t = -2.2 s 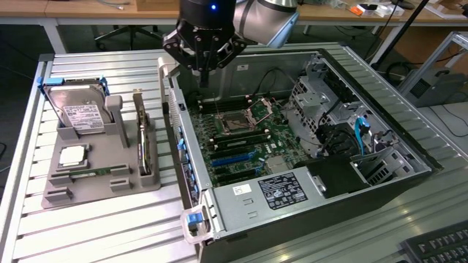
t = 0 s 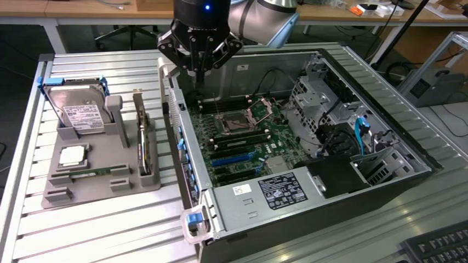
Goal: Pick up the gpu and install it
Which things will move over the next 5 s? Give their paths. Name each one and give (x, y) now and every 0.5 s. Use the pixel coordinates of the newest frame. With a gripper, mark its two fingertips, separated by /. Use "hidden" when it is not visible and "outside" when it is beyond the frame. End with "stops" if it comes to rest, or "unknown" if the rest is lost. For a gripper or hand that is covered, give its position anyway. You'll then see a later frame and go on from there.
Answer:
gripper: (216, 82)/(216, 82) (215, 82)/(215, 82) (214, 82)/(213, 82) (212, 83)/(212, 83) (211, 83)/(210, 83) (210, 83)/(210, 83) (209, 83)/(209, 83) (208, 83)/(208, 83) stops

